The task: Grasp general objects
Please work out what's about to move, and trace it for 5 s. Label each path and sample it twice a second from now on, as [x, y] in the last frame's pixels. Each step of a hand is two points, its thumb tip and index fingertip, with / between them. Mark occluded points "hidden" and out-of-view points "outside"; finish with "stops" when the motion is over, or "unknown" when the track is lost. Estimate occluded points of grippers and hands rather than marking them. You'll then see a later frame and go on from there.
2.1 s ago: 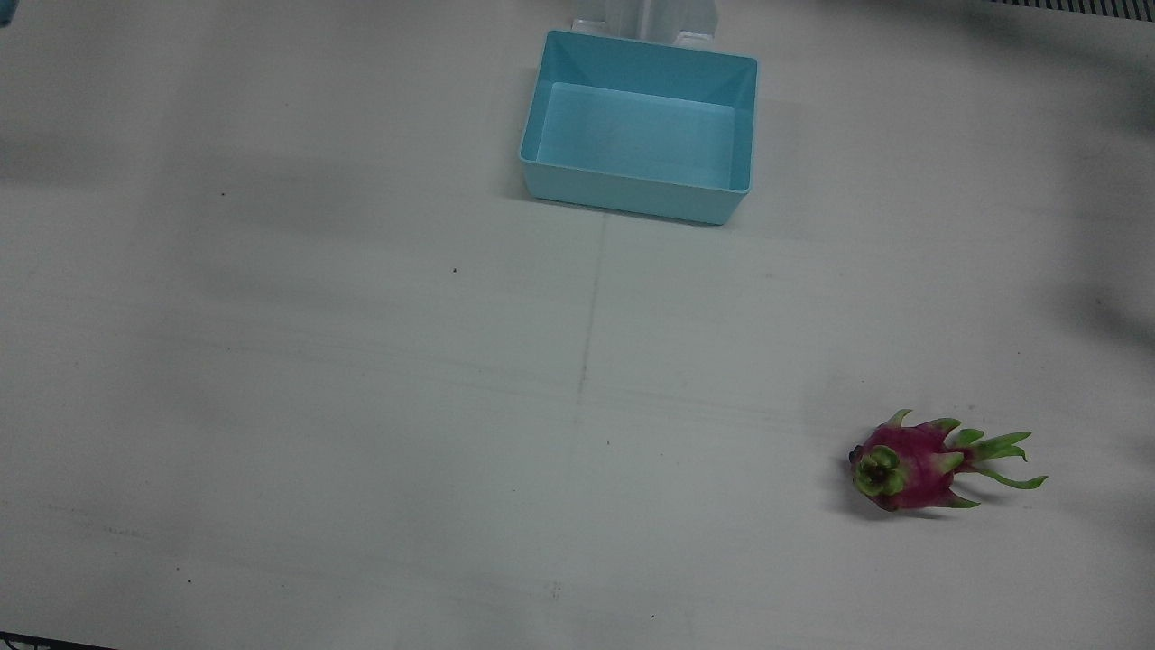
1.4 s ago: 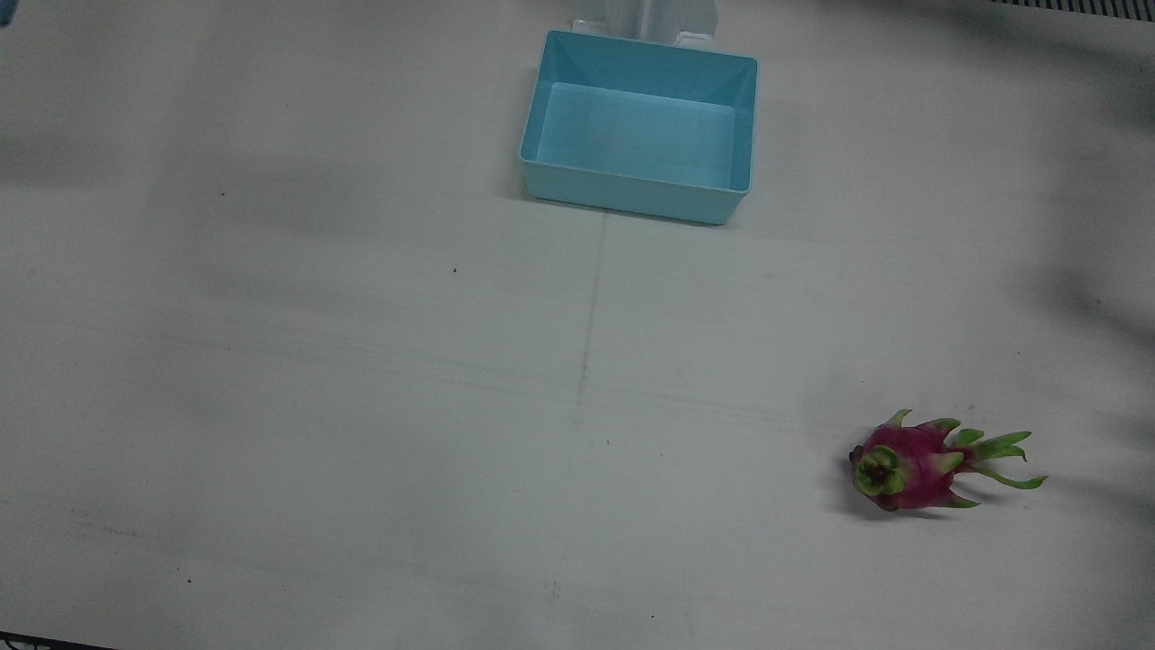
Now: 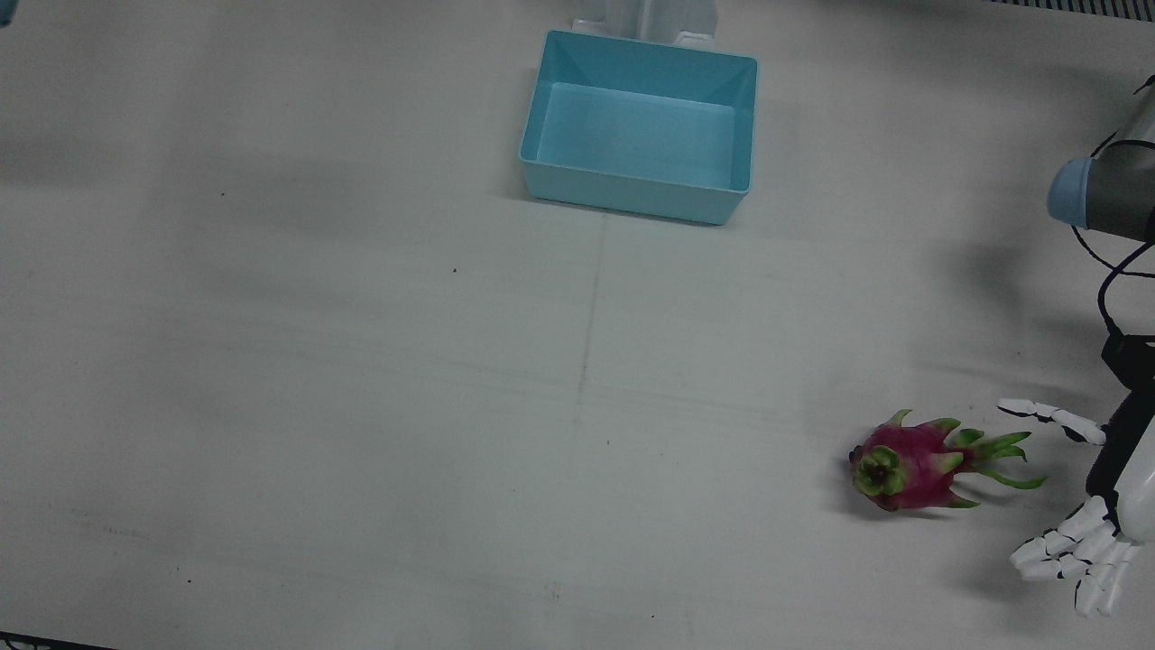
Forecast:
pink dragon fruit: [917, 464] [916, 465] [915, 467] [910, 465] [885, 451] [859, 437] [838, 427] [825, 423] [815, 422] [821, 434] [820, 437]
five-fingered robot hand: [1002, 404]/[1014, 558] [976, 408]/[986, 550] [950, 412]/[958, 543] [927, 413]/[933, 529] [913, 402]/[920, 488] [899, 392]/[907, 447] [887, 383]/[901, 419] [880, 379]/[906, 415] [876, 372]/[908, 413] [892, 350]/[881, 422] [870, 361]/[875, 482]

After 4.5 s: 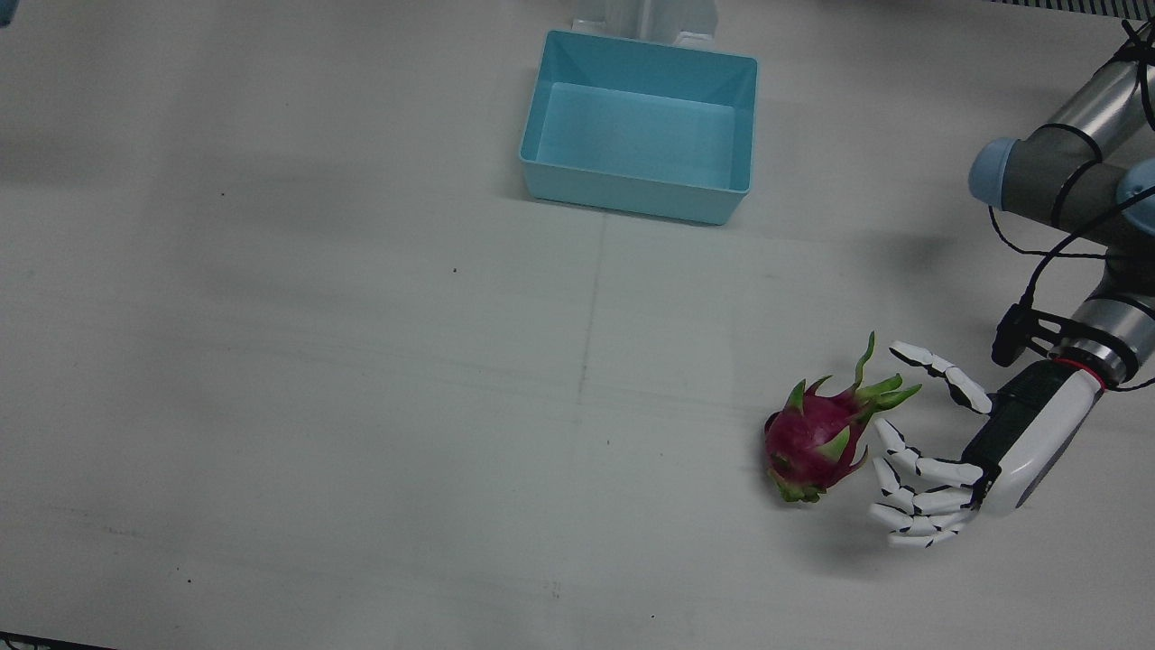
pink dragon fruit: [821, 435] [820, 437] [820, 438] [819, 439] [819, 439] [821, 435] [825, 423] [824, 419] [817, 414] [802, 392] [741, 257]
five-fingered robot hand: [893, 348]/[879, 422] [868, 362]/[875, 487] [843, 376]/[871, 551] [831, 378]/[848, 550] [823, 377]/[821, 531] [818, 374]/[802, 507] [818, 369]/[798, 477] [819, 366]/[792, 467] [822, 360]/[777, 460] [818, 337]/[754, 433] [768, 213]/[684, 283]

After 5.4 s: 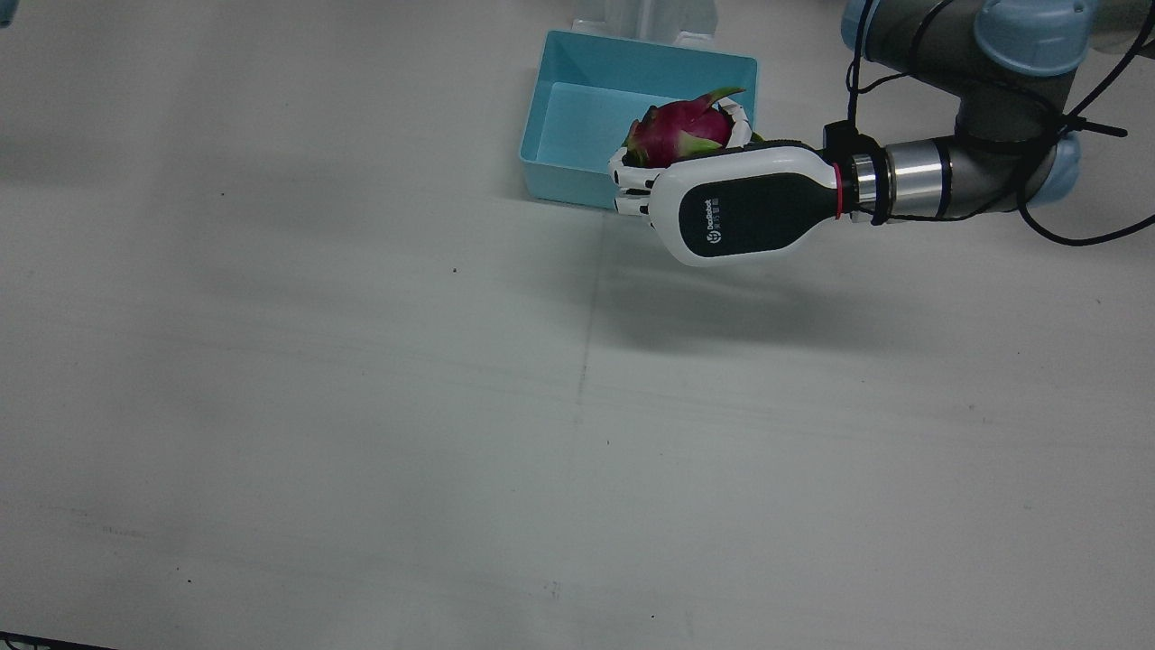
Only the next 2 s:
pink dragon fruit: [688, 137] [673, 104] [658, 70] [645, 92] [639, 130]
five-fingered robot hand: [724, 103]/[623, 150] [710, 75]/[612, 110] [697, 48]/[602, 71] [712, 62]/[607, 98] [734, 90]/[617, 146]

